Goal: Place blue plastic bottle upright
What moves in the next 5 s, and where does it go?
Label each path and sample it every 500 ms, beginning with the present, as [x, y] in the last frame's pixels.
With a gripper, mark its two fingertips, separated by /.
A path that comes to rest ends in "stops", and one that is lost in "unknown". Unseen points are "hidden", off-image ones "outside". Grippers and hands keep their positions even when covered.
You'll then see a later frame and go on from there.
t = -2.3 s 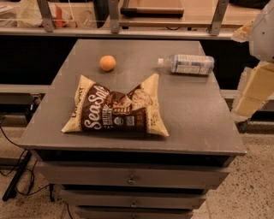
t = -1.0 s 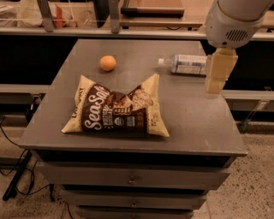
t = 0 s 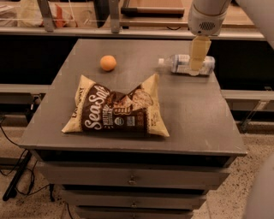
clear plastic water bottle with blue label: [189, 65] [189, 65] [189, 65] [189, 65] [189, 65] [189, 65] [188, 63] [184, 56] [179, 49] [173, 42] [172, 36]
robot gripper with yellow fingers: [194, 75]/[191, 48] [189, 74]/[187, 49] [186, 77]/[185, 54] [184, 78]/[184, 56] [183, 78]/[183, 58] [182, 78]/[183, 62] [182, 74]/[183, 62] [178, 67]/[179, 54] [171, 59]/[173, 47] [165, 50]/[167, 40] [162, 44]/[165, 34]

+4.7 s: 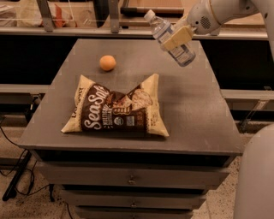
clear plastic water bottle with blue label: [172, 40] [173, 36] [173, 36] [174, 36] [176, 36] [178, 36] [179, 40] [180, 43] [182, 47] stops
robot gripper with yellow fingers: [163, 47]/[166, 37] [162, 42]/[165, 33] [162, 41]/[165, 31] [163, 40]/[166, 31] [166, 41]/[168, 32] [168, 41]/[170, 32] [170, 44]/[172, 35] [172, 48]/[174, 39] [173, 52]/[176, 42] stops

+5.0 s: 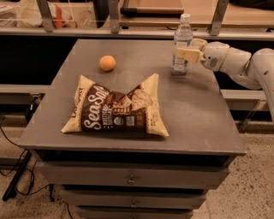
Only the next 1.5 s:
robot gripper with yellow fingers: [173, 51]/[176, 42] [172, 55]/[179, 39] [174, 61]/[183, 35] [178, 58]/[187, 32]

